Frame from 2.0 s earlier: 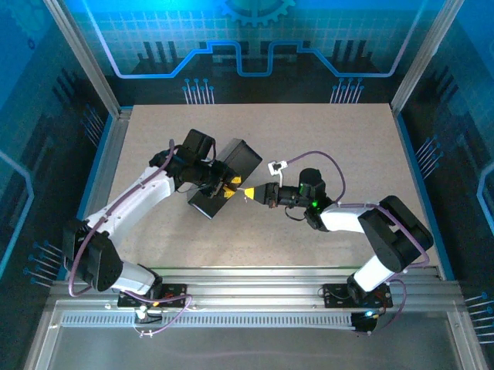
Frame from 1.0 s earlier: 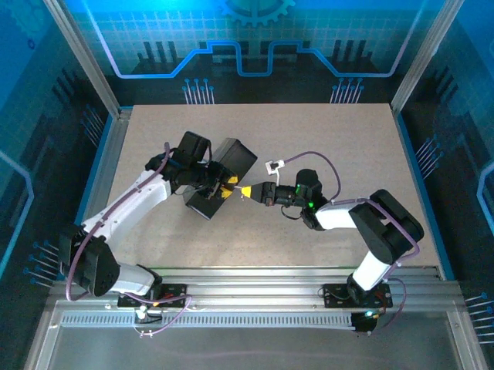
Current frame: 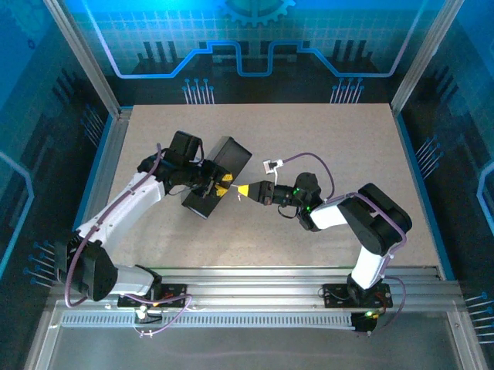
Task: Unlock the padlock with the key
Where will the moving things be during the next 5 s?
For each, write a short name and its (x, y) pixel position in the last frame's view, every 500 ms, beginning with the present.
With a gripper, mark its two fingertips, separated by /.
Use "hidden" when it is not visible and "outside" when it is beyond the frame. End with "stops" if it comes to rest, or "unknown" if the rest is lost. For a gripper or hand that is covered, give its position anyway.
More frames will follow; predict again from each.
robot's right gripper: (240, 189)/(240, 189) (239, 187)/(239, 187) (240, 188)/(240, 188) (239, 188)/(239, 188) (238, 187)/(238, 187) (235, 186)/(235, 186) (232, 187)/(232, 187) (230, 189)/(230, 189) (231, 193)/(231, 193) stops

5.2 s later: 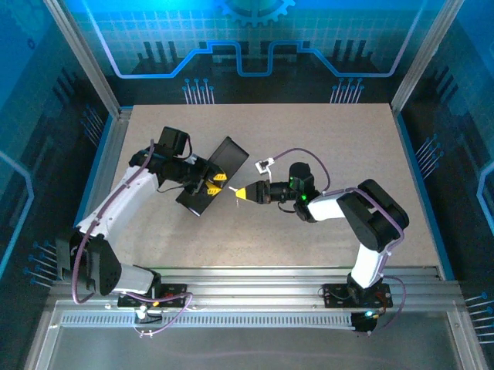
silver keys on a ring: (235, 193) (234, 191) (232, 190) (231, 189) (230, 188) (230, 188) (228, 189) stops
robot's right gripper: (238, 194)/(238, 194) (237, 194)/(237, 194) (233, 191)/(233, 191) (233, 190)/(233, 190) (232, 190)/(232, 190) (232, 190)/(232, 190) (232, 189)/(232, 189) (231, 191)/(231, 191) (227, 191)/(227, 191) stops

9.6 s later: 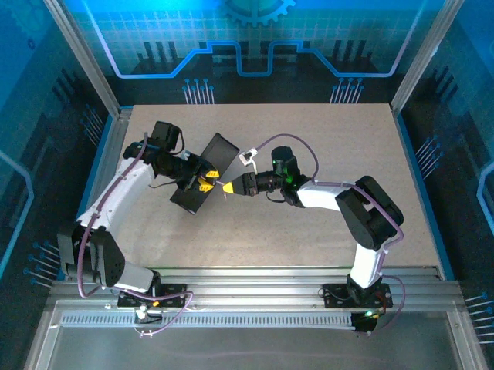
small dark padlock: (209, 180) (208, 180) (208, 180) (206, 181) (205, 182) (205, 183) (204, 183) (204, 183) (203, 183) (202, 183) (199, 182)
silver keys on a ring: (223, 187) (222, 186) (221, 186) (219, 186) (218, 187) (219, 188) (223, 191) (221, 188) (219, 187) (216, 187) (213, 186)

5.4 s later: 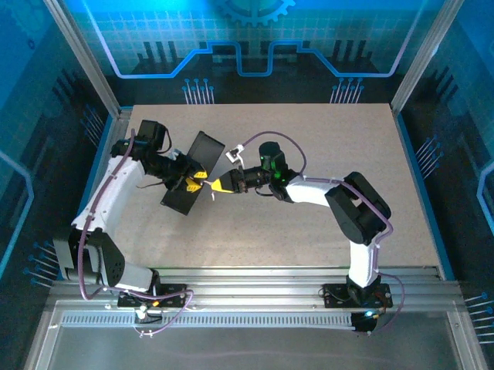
black box: (193, 173) (194, 174) (194, 175) (194, 177) (192, 181) (191, 183) (190, 185) (190, 186) (189, 186) (188, 185) (185, 183)
small dark padlock: (197, 180) (198, 182) (198, 183) (197, 185) (194, 189) (194, 191) (194, 192) (194, 193) (193, 192) stops
silver keys on a ring: (211, 186) (211, 188) (211, 190) (209, 190) (221, 197) (215, 198) (210, 200) (209, 200) (208, 200) (206, 199) (204, 197)
robot's left gripper: (202, 184)/(206, 178) (202, 185)/(207, 178) (203, 186)/(207, 179) (201, 188)/(206, 182) (199, 193)/(204, 186) (199, 196)/(203, 190) (198, 197)/(203, 190) (198, 197)/(203, 190) (197, 196)/(202, 190) stops
robot's right gripper: (213, 187)/(213, 187) (214, 188)/(214, 188) (212, 194)/(212, 194) (212, 192)/(212, 192) (223, 199)/(223, 199) (215, 203)/(215, 203) (212, 203)/(212, 203) (212, 204)/(212, 204) (211, 203)/(211, 203) (208, 202)/(208, 202) (207, 199)/(207, 199)

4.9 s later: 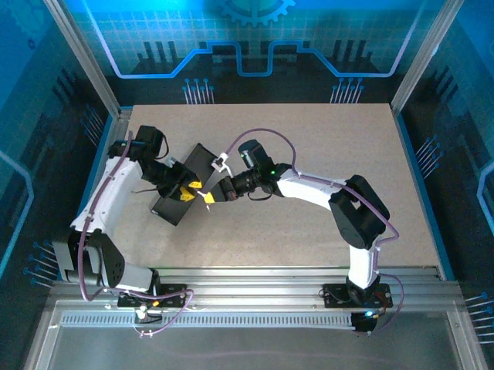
black box: (185, 183) (184, 183) (183, 183) (183, 183) (180, 181) (176, 175) (178, 166) (179, 168) (177, 174) stops
small dark padlock: (191, 190) (189, 190) (189, 190) (188, 189) (187, 188) (185, 183) (186, 177) (188, 180) (189, 184) stops
silver keys on a ring: (205, 197) (202, 197) (201, 196) (200, 195) (197, 193) (194, 188) (194, 181) (197, 183) (199, 187) stops
robot's left gripper: (195, 194)/(200, 188) (193, 194)/(198, 188) (191, 194)/(196, 188) (192, 193)/(197, 187) (190, 192)/(195, 186) (189, 187)/(194, 181) (189, 181)/(194, 176) (193, 181)/(198, 175) (193, 187)/(197, 181) stops
robot's right gripper: (207, 200)/(207, 200) (205, 200)/(205, 200) (203, 199)/(203, 199) (203, 197)/(203, 197) (200, 196)/(200, 196) (196, 191)/(196, 191) (195, 184)/(195, 184) (199, 180)/(201, 182) (209, 180)/(211, 181) (203, 187)/(205, 188) (203, 190)/(204, 191)

